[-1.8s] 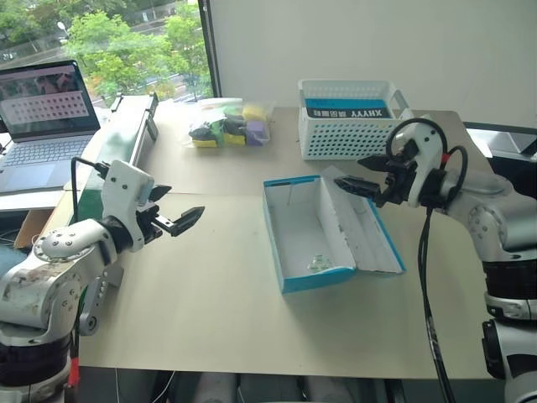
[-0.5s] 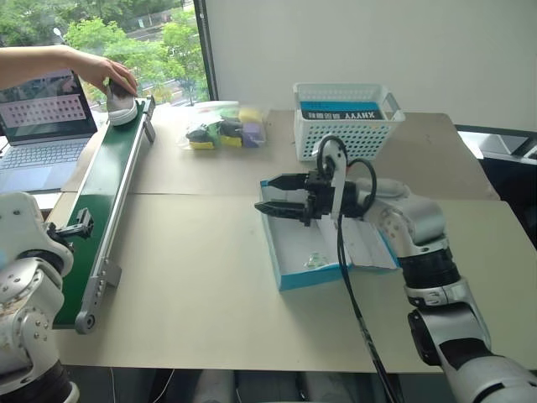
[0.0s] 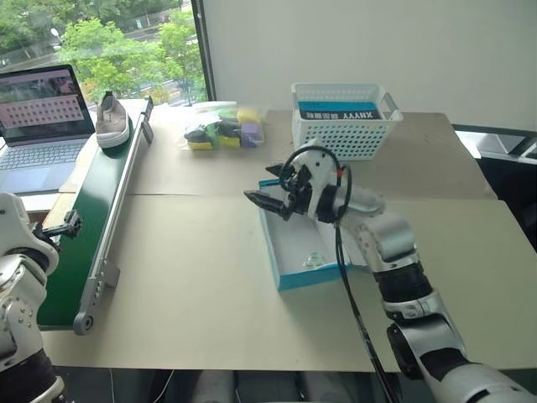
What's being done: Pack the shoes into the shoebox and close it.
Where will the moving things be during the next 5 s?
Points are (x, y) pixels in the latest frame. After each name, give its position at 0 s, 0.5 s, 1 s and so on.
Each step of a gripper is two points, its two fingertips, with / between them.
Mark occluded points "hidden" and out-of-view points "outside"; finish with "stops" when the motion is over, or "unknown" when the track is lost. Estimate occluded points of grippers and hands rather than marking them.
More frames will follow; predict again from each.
grey sneaker with white sole: (112, 122) (102, 147) (85, 178) (91, 193) (210, 140) (287, 141) (289, 139) (295, 142) (301, 174) (310, 216) (323, 220)
blue shoebox with hinged lid: (321, 231) (321, 231) (321, 231) (321, 231) (321, 231) (321, 231) (321, 231) (321, 231) (321, 231) (321, 231) (331, 221)
left gripper: (75, 212)/(0, 200) (98, 193)/(3, 191) (90, 170)/(8, 163) (91, 198)/(74, 192) (206, 147)/(194, 137) (285, 157)/(274, 147) (286, 153)/(275, 143) (287, 156)/(269, 153) (269, 195)/(251, 186) (261, 224)/(248, 206) (267, 212)/(252, 191)
right gripper: (243, 192)/(265, 168) (247, 201)/(270, 179) (268, 201)/(294, 181) (275, 201)/(301, 181) (270, 168)/(299, 154) (280, 151)/(308, 147) (291, 149)/(307, 146) (302, 148)/(312, 146) (309, 172)/(318, 168) (316, 208)/(324, 202) (328, 213)/(325, 199)

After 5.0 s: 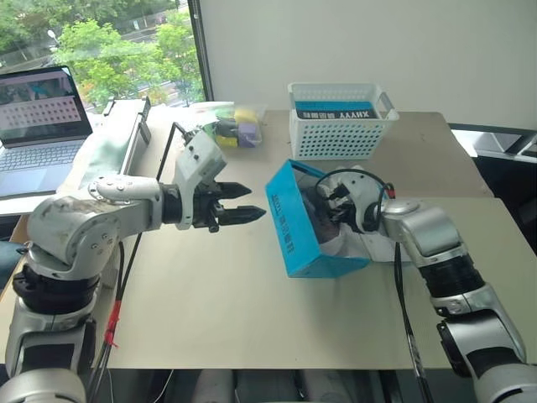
grey sneaker with white sole: (323, 220) (313, 225) (305, 229) stops
grey sneaker with white sole: hidden hidden hidden (124, 101) (119, 113) (108, 137) (96, 166) (84, 194) (112, 159) (214, 128) (278, 133)
blue shoebox with hinged lid: (331, 221) (324, 226) (319, 231) stops
left gripper: (267, 212)/(252, 191) (265, 214)/(251, 193) (251, 216)/(235, 197) (169, 199)/(101, 184) (120, 195)/(16, 186) (108, 202)/(6, 200) (105, 208)/(9, 208) (101, 215)/(12, 216) (126, 179)/(69, 174) (224, 152)/(188, 144) (285, 160)/(252, 150)
right gripper: (328, 213)/(325, 199) (310, 203)/(317, 182) (283, 192)/(300, 166) (250, 193)/(265, 168) (237, 200)/(252, 173) (232, 199)/(250, 172) (233, 200)/(251, 173) (233, 201)/(253, 175) (233, 182)/(255, 165) (263, 133)/(276, 132) (289, 116)/(296, 121)

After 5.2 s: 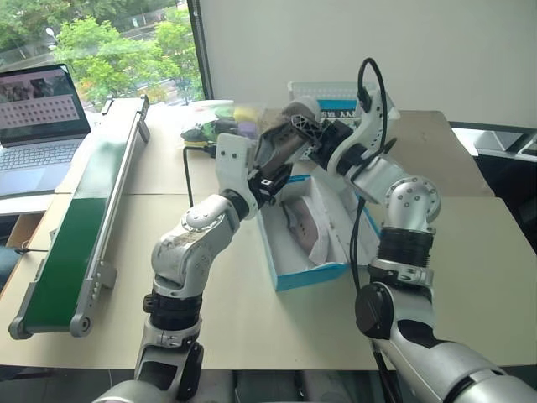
grey sneaker with white sole: (284, 138) (299, 148) (294, 195) (286, 233) (287, 238) (288, 238) (290, 238) (292, 238) (292, 238) (292, 238) hidden
blue shoebox with hinged lid: (319, 231) (319, 231) (319, 231) (319, 231) (318, 228) (320, 228) (322, 228) (324, 228) (328, 227) (332, 225) (324, 225)
left gripper: (291, 165)/(258, 154) (288, 182)/(256, 167) (289, 207)/(261, 184) (290, 209)/(260, 186) (288, 209)/(258, 186) (287, 218)/(262, 190) (286, 229)/(270, 196) (286, 239)/(277, 202) (284, 237)/(277, 200) (281, 236)/(275, 198) (278, 232)/(268, 195)
right gripper: (293, 119)/(300, 125) (304, 128)/(311, 135) (293, 175)/(301, 174) (284, 216)/(292, 214) (275, 226)/(281, 212) (300, 234)/(308, 223) (331, 243)/(341, 237) (362, 253)/(375, 251) (363, 267)/(377, 266) (367, 252)/(380, 249) (355, 242)/(368, 240)

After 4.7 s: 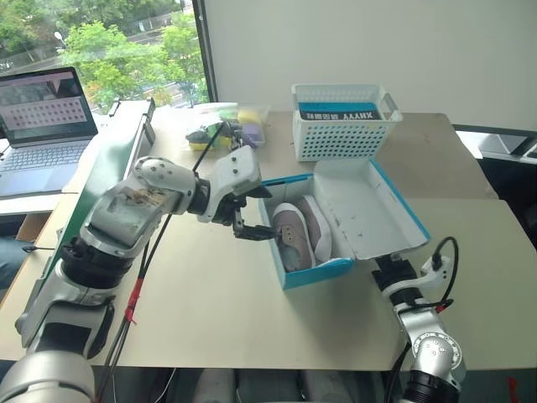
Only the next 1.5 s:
blue shoebox with hinged lid: (335, 222) (318, 227) (301, 231) (292, 233)
left gripper: (281, 233)/(273, 196) (276, 232)/(265, 194) (271, 230)/(258, 193) (268, 230)/(254, 193)
right gripper: (376, 245)/(390, 242) (341, 240)/(353, 238) (306, 235)/(317, 235) (289, 233)/(300, 233)

